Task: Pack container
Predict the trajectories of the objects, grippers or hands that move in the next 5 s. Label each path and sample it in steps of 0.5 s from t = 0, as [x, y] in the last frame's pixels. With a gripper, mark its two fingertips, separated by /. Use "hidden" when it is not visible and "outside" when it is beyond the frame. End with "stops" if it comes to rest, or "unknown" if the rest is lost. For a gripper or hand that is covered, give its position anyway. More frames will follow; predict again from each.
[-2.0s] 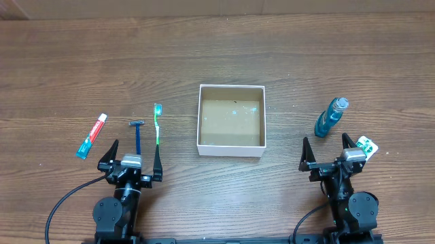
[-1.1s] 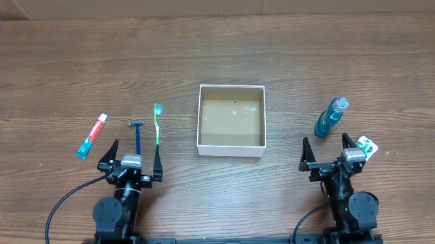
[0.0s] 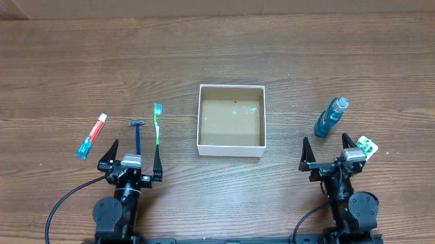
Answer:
blue mouthwash bottle: [330, 118] [330, 118] [330, 118] [330, 118] [330, 118] [330, 118] [317, 114] [284, 104] [260, 99] [254, 103] [255, 107]
robot's left gripper: [119, 141]/[157, 146] [112, 142]/[150, 143] [109, 126]/[149, 124] stops
robot's right gripper: [306, 139]/[343, 135] [312, 138]/[347, 138] [319, 98]/[358, 105] [328, 99]/[362, 112] [327, 103]/[355, 113] [333, 105]/[347, 110] [335, 106]/[345, 109] [305, 90]/[316, 90] [259, 89]/[269, 87] [255, 91]/[264, 90] [249, 95]/[272, 93]

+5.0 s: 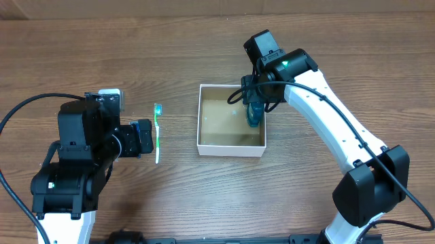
green and white soap packet: hidden hidden [361, 152] [361, 152] [361, 152] [360, 153] [356, 106] [246, 95] [238, 110] [232, 119] [230, 119]
robot's right gripper: [249, 95]/[272, 93] [328, 63]/[366, 83] [369, 132]/[390, 160] [351, 140]/[375, 163] [350, 147]/[368, 164] [353, 150]/[365, 161] [349, 97]/[364, 105] [243, 108]/[260, 101] [224, 110]/[239, 107] [217, 114]/[239, 109] [341, 65]/[372, 82]

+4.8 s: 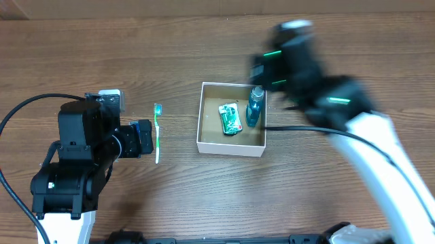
green and white toothbrush: [157, 133] [157, 133] [157, 133] [157, 133] [157, 131] [158, 124] [193, 117] [217, 114] stops
robot's left gripper: [110, 127]/[150, 125] [112, 132]/[151, 130] [141, 135]/[173, 132] [150, 134]/[176, 131] [158, 134]/[164, 133] [157, 132]/[158, 132] [217, 89]/[218, 89] [215, 107]/[227, 113] [126, 87]/[168, 84] [125, 141]/[155, 130] [132, 144]/[158, 135]
robot's right gripper: [256, 62]/[289, 65] [340, 104]/[372, 124] [333, 119]/[367, 137] stops

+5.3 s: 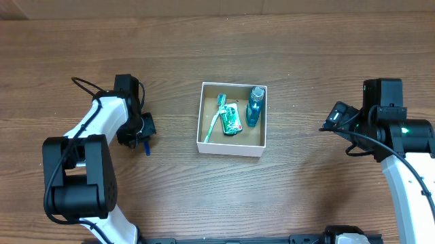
blue razor: [145, 138] [166, 129] [211, 114] [215, 128] [214, 131] [214, 133] stops
red and teal toothpaste tube: hidden hidden [91, 137] [91, 137] [92, 137] [92, 137] [97, 135] [102, 135] [136, 129] [199, 117] [229, 123]
robot's left gripper: [143, 140]/[146, 140] [147, 130]/[148, 130] [220, 110]/[222, 110] [194, 96]/[221, 103] [62, 123]/[94, 110] [77, 137]/[108, 126] [92, 139]/[111, 133] [101, 136]/[106, 135] [114, 109]/[115, 109] [217, 98]/[218, 98] [203, 109]/[224, 111]

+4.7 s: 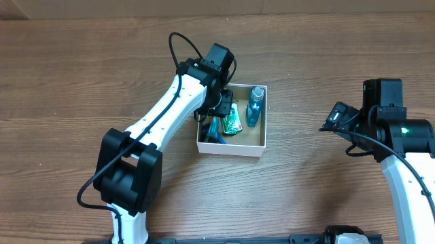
red and teal toothpaste tube: [215, 121] [240, 125] [245, 126] stops
robot's left gripper: [214, 112]/[224, 112] [161, 80]/[190, 80] [81, 76]/[123, 65] [83, 125]/[126, 118] [105, 178]/[142, 171] [105, 179]/[142, 171] [105, 179]/[143, 171] [105, 179]/[143, 171] [110, 156]/[147, 154] [118, 141]/[156, 146] [118, 141]/[156, 146]
robot's right gripper: [332, 119]/[367, 137] [333, 97]/[366, 115] [330, 61]/[364, 74] [335, 113]/[371, 127] [332, 135]/[367, 149] [328, 140]/[364, 147] [310, 138]/[347, 136] stops

